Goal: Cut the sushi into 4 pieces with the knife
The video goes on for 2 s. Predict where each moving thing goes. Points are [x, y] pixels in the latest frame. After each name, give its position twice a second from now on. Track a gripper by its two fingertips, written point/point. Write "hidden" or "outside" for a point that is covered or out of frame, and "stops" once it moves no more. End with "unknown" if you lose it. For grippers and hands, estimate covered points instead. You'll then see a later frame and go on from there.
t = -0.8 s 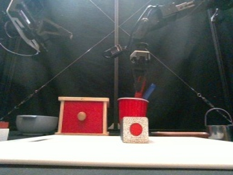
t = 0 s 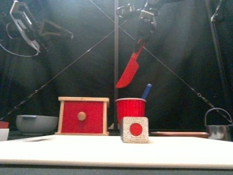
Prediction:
red plastic knife: [130, 68] [124, 45] [124, 55] [122, 59] [119, 60]
robot's left gripper: [65, 35]/[65, 35] [65, 35]/[64, 30] [72, 38]/[68, 26] [85, 53]/[82, 42] [91, 64]/[89, 54]
robot's right gripper: [133, 47]/[133, 47] [142, 30]/[142, 30] [151, 45]/[151, 45] [146, 48]/[146, 49] [145, 46]/[145, 47]

